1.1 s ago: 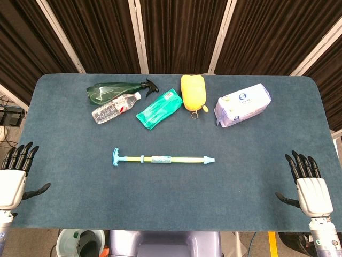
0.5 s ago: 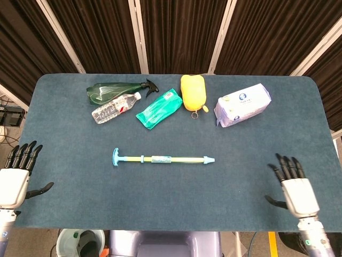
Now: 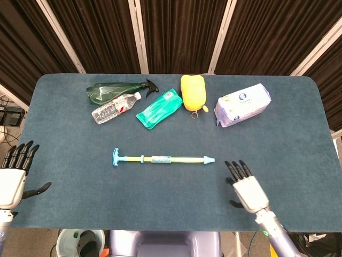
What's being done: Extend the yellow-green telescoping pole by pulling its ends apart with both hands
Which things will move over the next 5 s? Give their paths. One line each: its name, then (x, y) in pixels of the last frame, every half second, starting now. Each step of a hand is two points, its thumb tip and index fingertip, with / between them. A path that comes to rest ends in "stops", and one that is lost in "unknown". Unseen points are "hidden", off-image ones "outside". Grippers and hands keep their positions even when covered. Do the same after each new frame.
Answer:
yellow-green telescoping pole: (164, 160) (164, 160) (164, 160) (164, 160) (164, 160) (164, 160) (164, 157) (167, 157) (170, 155) (176, 152) (180, 150)
left robot hand: (51, 183)/(39, 145) (49, 182)/(36, 144) (50, 179)/(38, 141) (50, 176)/(38, 139) (49, 174)/(35, 137) (48, 173)/(34, 137) (57, 173)/(46, 139) (95, 167)/(93, 147) (127, 161)/(125, 143) (141, 157)/(141, 141) (144, 151)/(145, 139)
right robot hand: (230, 201)/(227, 179) (216, 181)/(214, 165) (210, 172)/(209, 156) (203, 168)/(201, 153) (196, 167)/(195, 152) (193, 165)/(192, 153) (193, 164)/(193, 151) (197, 164)/(196, 151) (199, 163)/(199, 151) (205, 161)/(206, 149) (210, 159)/(211, 148)

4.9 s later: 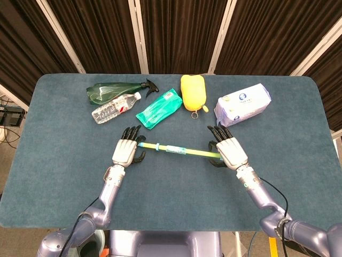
yellow-green telescoping pole: (180, 150) (181, 149) (181, 148) (181, 147) (183, 147) (186, 146) (189, 145) (190, 144) (193, 141) (188, 146) (188, 146)
left robot hand: (145, 152)/(145, 139) (142, 148)/(141, 139) (133, 147)/(133, 139) (120, 151)/(121, 143) (111, 154)/(112, 146) (108, 156)/(108, 149) (106, 157)/(107, 150) (108, 158)/(108, 151) (123, 164)/(118, 132) (123, 165)/(116, 132) (71, 176)/(59, 139)
right robot hand: (209, 160)/(210, 148) (211, 157)/(212, 146) (215, 155)/(217, 144) (226, 152)/(229, 141) (238, 148)/(241, 138) (249, 145)/(253, 134) (255, 141)/(260, 132) (258, 141)/(262, 131) (253, 148)/(255, 132) (258, 163)/(260, 133) (289, 176)/(305, 138)

